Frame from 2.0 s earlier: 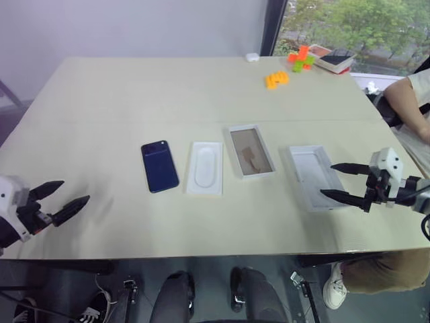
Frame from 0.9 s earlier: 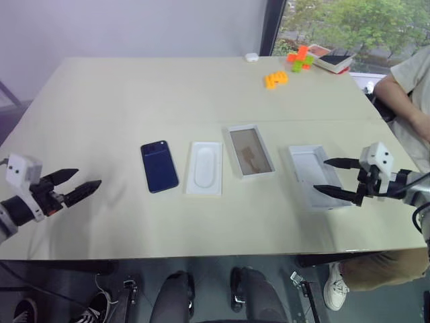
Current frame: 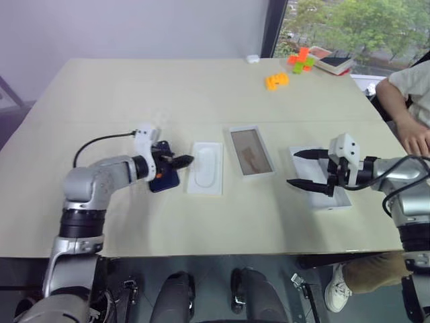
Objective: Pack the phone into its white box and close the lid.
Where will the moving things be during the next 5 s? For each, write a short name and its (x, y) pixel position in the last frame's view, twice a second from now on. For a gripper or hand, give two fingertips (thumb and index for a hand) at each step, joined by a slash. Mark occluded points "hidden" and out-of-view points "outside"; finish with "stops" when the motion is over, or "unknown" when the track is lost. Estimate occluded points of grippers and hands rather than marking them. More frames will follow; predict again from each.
white insert tray: (205, 168) (205, 168) (211, 170) (209, 172) (200, 162) (193, 154) (194, 146) (209, 147) (223, 158) (237, 169) (239, 172)
white box base with brown interior: (251, 151) (251, 151) (251, 151) (251, 151) (253, 153) (255, 155) (246, 159) (237, 171) (238, 174) stops
left gripper: (176, 154)/(194, 158) (205, 164)/(210, 161) (204, 166)/(208, 163) (199, 167)/(202, 165) (189, 159)/(192, 157) (181, 151)/(184, 149) (181, 144)/(183, 141) (197, 144)/(199, 142) (211, 154)/(213, 152) (224, 162)/(227, 161) (232, 161)/(235, 159)
right gripper: (293, 155)/(286, 180) (293, 155)/(285, 182) (292, 155)/(284, 182) (291, 154)/(283, 181) (276, 161)/(270, 181) (257, 173)/(254, 182) (240, 180)/(236, 185) (239, 185)/(236, 194) (265, 167)/(263, 183) (274, 158)/(270, 176) (271, 158)/(266, 176)

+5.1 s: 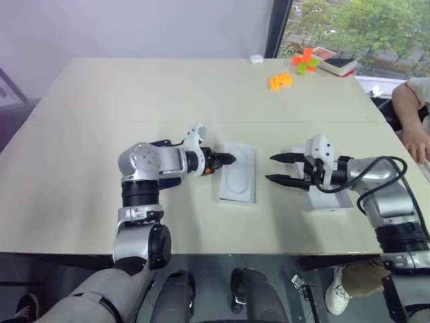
left gripper: (233, 161)/(236, 159) (206, 154)/(210, 156) (175, 150)/(183, 157) (163, 147)/(174, 156) (164, 142)/(176, 152) (162, 142)/(176, 154) (156, 143)/(173, 157) (144, 146)/(161, 154) (131, 149)/(150, 151) (135, 165)/(148, 157) (142, 163)/(155, 151)
right gripper: (269, 158)/(265, 176) (252, 158)/(249, 170) (237, 160)/(235, 165) (229, 167)/(227, 169) (232, 165)/(230, 167) (254, 152)/(248, 161) (270, 144)/(257, 162) (250, 143)/(241, 156) (230, 142)/(224, 151) (201, 148)/(199, 151) (183, 160)/(182, 163)
person's hand: (429, 147)/(429, 162) (429, 146)/(428, 162) (429, 146)/(428, 163) (429, 144)/(427, 160) (428, 142)/(425, 157) (426, 142)/(423, 157) outside outside (408, 125)/(402, 139) (409, 130)/(404, 142) (412, 134)/(406, 147)

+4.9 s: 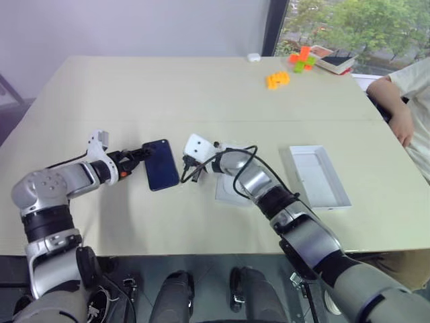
dark blue phone: (160, 166) (163, 164) (163, 164) (163, 163) (159, 164) (167, 148) (196, 156) (225, 164) (231, 167) (230, 171) (239, 171)
left gripper: (140, 162)/(155, 151) (148, 167)/(159, 151) (158, 170)/(172, 154) (165, 175)/(171, 171) (162, 174)/(167, 170) (171, 163)/(175, 159) (199, 170)/(203, 166) (227, 176)/(232, 173) (233, 176)/(240, 172) (234, 176)/(243, 172) (236, 179)/(248, 175)
right gripper: (184, 158)/(183, 161) (179, 168)/(177, 170) (179, 169)/(178, 172) (180, 170)/(179, 172) (189, 152)/(187, 154) (218, 147)/(215, 155) (247, 149)/(242, 167) (275, 152)/(269, 179) (277, 150)/(270, 180) (270, 149)/(262, 178) (268, 149)/(260, 178)
person's hand: (412, 133)/(406, 146) (411, 138)/(406, 151) (411, 138)/(407, 151) (406, 131)/(401, 144) (405, 127)/(400, 141) (411, 128)/(406, 141) (412, 128)/(407, 142) (414, 129)/(408, 143) (416, 131)/(410, 144) stops

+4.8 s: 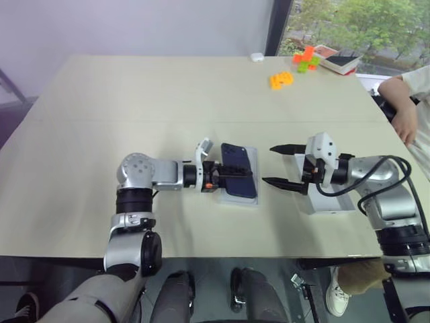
left gripper: (239, 177)/(253, 174) (232, 181)/(240, 178) (225, 176)/(230, 174) (205, 163)/(213, 169) (185, 151)/(196, 164) (182, 155)/(191, 175) (190, 166)/(196, 190) (195, 167)/(201, 192) (196, 167)/(203, 193) stops
right gripper: (269, 149)/(261, 178) (267, 148)/(259, 177) (265, 149)/(257, 178) (278, 145)/(265, 167) (290, 141)/(272, 156) (306, 153)/(284, 163) (309, 166)/(287, 172) (308, 173)/(285, 178) (304, 176)/(287, 178) (300, 180)/(290, 177) (298, 182)/(292, 176)

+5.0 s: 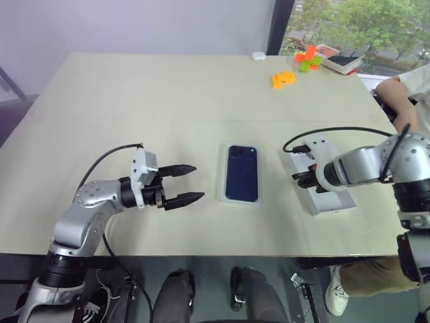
white box lid with phone picture: (320, 180) (277, 154) (234, 128) (203, 139) (202, 156) (207, 161) (212, 163) (222, 163) (226, 168) (227, 171) (230, 171)
left gripper: (197, 168)/(205, 194) (187, 158)/(197, 181) (177, 147)/(189, 167) (162, 139)/(176, 157) (171, 148)/(182, 160) (190, 157)/(194, 160) (201, 163)/(203, 164) (215, 157)/(217, 159) (224, 153)/(226, 156) (213, 157)/(214, 160) (205, 166)/(206, 168)
right gripper: (298, 182)/(292, 176) (264, 152)/(259, 147) (230, 122)/(226, 117) (203, 134)/(199, 129) (201, 151)/(198, 147) (207, 156)/(203, 152) (212, 155)/(207, 150) (248, 136)/(244, 132) (261, 137)/(250, 145) (258, 150)/(250, 158) (254, 159)/(252, 161)
person's hand: (418, 132)/(413, 145) (417, 132)/(411, 145) (415, 131)/(409, 145) (410, 129)/(404, 143) (410, 131)/(404, 144) (411, 133)/(407, 147) (411, 131)/(406, 145) (411, 128)/(405, 141) (411, 127)/(405, 141) (412, 129)/(406, 143) (413, 132)/(407, 145)

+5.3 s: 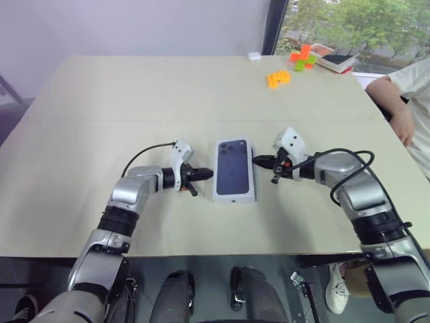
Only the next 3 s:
left gripper: (213, 172)/(214, 174) (216, 169)/(217, 171) (218, 166)/(220, 167) (222, 157)/(223, 158) (229, 139)/(230, 141) (224, 164)/(225, 166) (185, 159)/(191, 170)
right gripper: (253, 159)/(252, 161) (256, 160)/(255, 162) (259, 163)/(257, 165) (259, 160)/(258, 162) (253, 143)/(251, 145) (253, 161)/(251, 164) (259, 159)/(256, 166)

